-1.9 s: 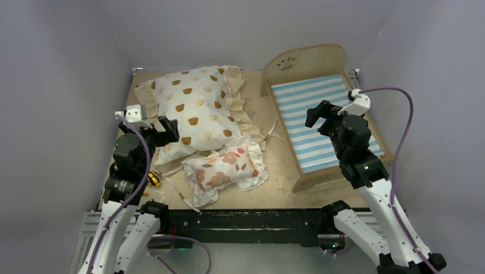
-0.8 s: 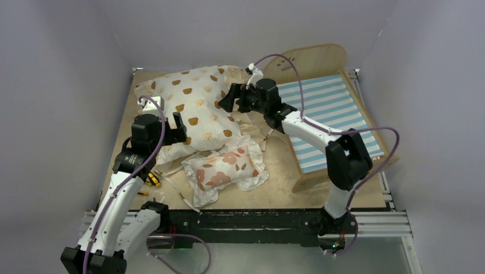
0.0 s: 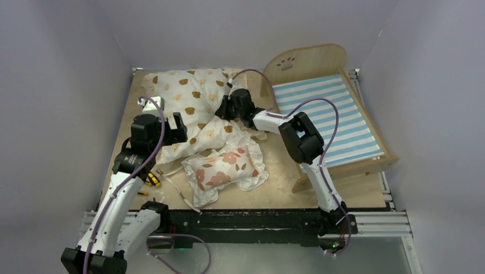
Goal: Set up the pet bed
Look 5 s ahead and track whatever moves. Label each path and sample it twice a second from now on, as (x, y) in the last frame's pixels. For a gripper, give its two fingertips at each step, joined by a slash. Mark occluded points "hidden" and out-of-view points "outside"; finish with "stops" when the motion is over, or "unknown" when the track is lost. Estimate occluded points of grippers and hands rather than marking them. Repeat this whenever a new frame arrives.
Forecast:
bear-print ruffled cushion: (199, 114) (208, 113) (267, 112) (326, 111) (331, 121) (335, 125) (339, 123) (339, 122) (339, 121) (332, 118) (326, 117)
robot's right gripper: (216, 114)/(217, 114) (218, 90)/(218, 90) (267, 70)/(267, 70) (355, 67)/(355, 67) (354, 86)/(372, 89) (309, 85)/(333, 84) (269, 115)/(286, 107) (275, 126)/(287, 120) (281, 122)/(281, 122) (273, 85)/(273, 85) (264, 73)/(270, 73)

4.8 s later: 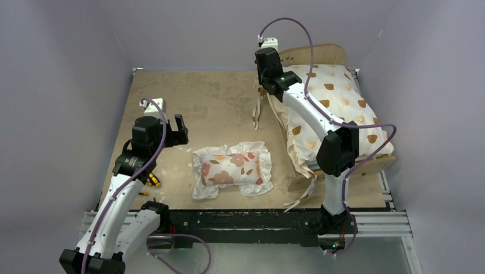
bear-print ruffled cushion: (327, 117) (324, 117) (325, 117) (323, 115) (281, 106) (229, 95) (217, 93) stops
wooden pet bed with striped base: (324, 120) (324, 120) (324, 120) (322, 120) (279, 109) (227, 98) (215, 95) stops
robot's left gripper: (163, 131)/(187, 130) (163, 132)/(188, 130) (165, 133)/(189, 131) (165, 132)/(189, 131) (163, 132)/(187, 131) (156, 131)/(181, 128) (153, 129)/(178, 125) (164, 126)/(188, 124) (167, 130)/(190, 129) stops
robot's right gripper: (267, 74)/(267, 74) (271, 88)/(287, 86) (265, 98)/(280, 95) (270, 100)/(272, 100) (231, 110)/(232, 109) (187, 121)/(192, 107) (250, 95)/(268, 86) (295, 110)/(310, 113) (291, 124)/(306, 128) (283, 131)/(297, 134) (293, 124)/(293, 124)

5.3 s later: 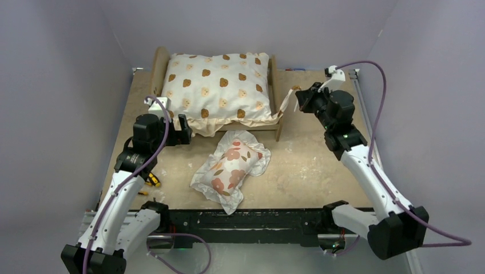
robot's left gripper: (168, 130)/(192, 130) (179, 132)/(201, 134) (213, 133)/(228, 138) (214, 129)/(223, 132) (218, 129)/(221, 130) (215, 126)/(216, 126) (201, 117)/(202, 117) (208, 142)/(209, 143) (196, 146)/(212, 145) (178, 135)/(200, 133) (160, 136)/(183, 132)
robot's right gripper: (297, 92)/(297, 92) (284, 88)/(284, 88) (279, 93)/(279, 93) (279, 95)/(279, 95) (279, 96)/(279, 96) (281, 96)/(281, 96) (295, 93)/(295, 93) (303, 107)/(304, 107) (292, 117)/(310, 116) (269, 117)/(280, 115) (264, 113)/(269, 112)

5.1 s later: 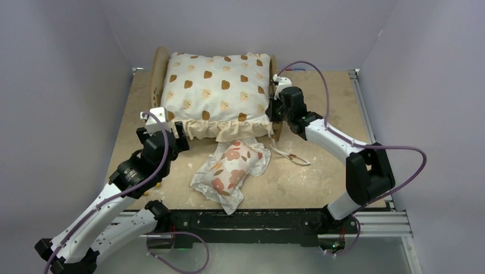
bear-print ruffled cushion: (217, 96) (220, 96) (221, 96) (221, 96) (221, 96) (223, 97) (239, 99) (252, 95) (262, 93) (268, 93) (269, 93)
wooden pet bed with striped base: (215, 95) (215, 95) (215, 95) (215, 95) (215, 95) (218, 96) (235, 98) (248, 94) (260, 93) (268, 93) (268, 93)
robot's left gripper: (159, 136)/(182, 132) (157, 136)/(179, 132) (161, 135)/(182, 131) (170, 128)/(183, 123) (166, 122)/(179, 115) (166, 121)/(181, 112) (168, 124)/(184, 117) (178, 119)/(194, 113) (193, 111)/(202, 109) (202, 115)/(217, 114) (193, 137)/(208, 135)
robot's right gripper: (267, 111)/(267, 111) (275, 105)/(275, 105) (272, 102)/(279, 101) (271, 99)/(285, 98) (270, 102)/(284, 102) (278, 103)/(282, 103) (303, 111)/(303, 111) (312, 105)/(313, 105) (308, 84)/(326, 87) (246, 123)/(259, 118) (215, 146)/(225, 140)

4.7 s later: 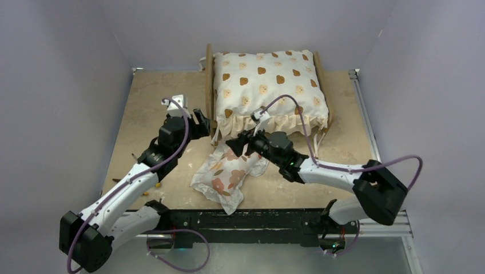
small floral pillow: (230, 169) (230, 169) (230, 169) (214, 160) (196, 138) (191, 125) (190, 121) (186, 115) (181, 114) stops
robot's left gripper: (194, 121)/(210, 120) (194, 144)/(210, 142) (245, 164)/(261, 171) (239, 168)/(256, 173) (182, 155)/(201, 150) (149, 147)/(166, 135) (182, 132)/(198, 125) (183, 132)/(193, 126) (179, 129)/(194, 123) (197, 130)/(212, 129) (209, 130)/(222, 131)
robot's right gripper: (227, 140)/(237, 133) (216, 144)/(226, 139) (259, 124)/(280, 126) (275, 123)/(296, 128) (263, 127)/(283, 127) (255, 129)/(274, 126) (253, 131)/(272, 127) (255, 131)/(274, 127) (257, 130)/(277, 127) (254, 131)/(273, 126) (252, 132)/(271, 126)

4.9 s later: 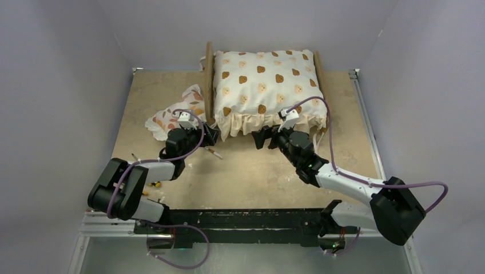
robot's left gripper: (207, 130)/(220, 130) (226, 138)/(238, 142) (208, 132)/(223, 134) (177, 145)/(195, 139) (174, 150)/(192, 143) (177, 144)/(195, 138) (174, 141)/(189, 134) (178, 135)/(190, 129) (191, 146)/(200, 143) (204, 162)/(214, 160) (197, 152)/(206, 151)
robot's right gripper: (252, 131)/(271, 125) (252, 132)/(271, 126) (243, 139)/(261, 131) (216, 151)/(233, 144) (217, 143)/(222, 142) (230, 145)/(230, 145) (234, 143)/(234, 143) (233, 144)/(233, 144) (234, 143)/(234, 143) (240, 141)/(240, 141) (241, 142)/(241, 142)

